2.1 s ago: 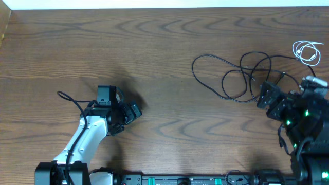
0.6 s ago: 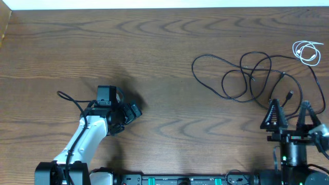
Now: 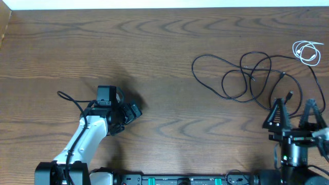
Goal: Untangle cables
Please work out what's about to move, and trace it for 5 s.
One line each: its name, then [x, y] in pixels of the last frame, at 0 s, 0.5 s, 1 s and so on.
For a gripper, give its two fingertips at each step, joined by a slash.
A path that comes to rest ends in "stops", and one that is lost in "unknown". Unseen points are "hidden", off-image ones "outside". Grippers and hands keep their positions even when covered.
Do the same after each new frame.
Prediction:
robot's left gripper: [122, 124]/[140, 111] [122, 124]/[140, 111] [122, 124]/[140, 111] [122, 124]/[140, 111] [122, 124]/[140, 111] [122, 124]/[140, 111] [122, 124]/[140, 111] [122, 124]/[140, 112] [115, 108]/[133, 97] [104, 115]/[124, 110] [102, 114]/[123, 111]
robot's right gripper: [279, 98]/[308, 100] [256, 97]/[280, 100] [251, 100]/[274, 103] [251, 101]/[278, 105] [245, 104]/[275, 102] stops

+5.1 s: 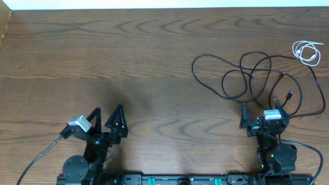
robot's left gripper: [99, 106]/[120, 105] [83, 98]/[111, 109] [95, 95]/[122, 100] [103, 103]/[129, 105] stops

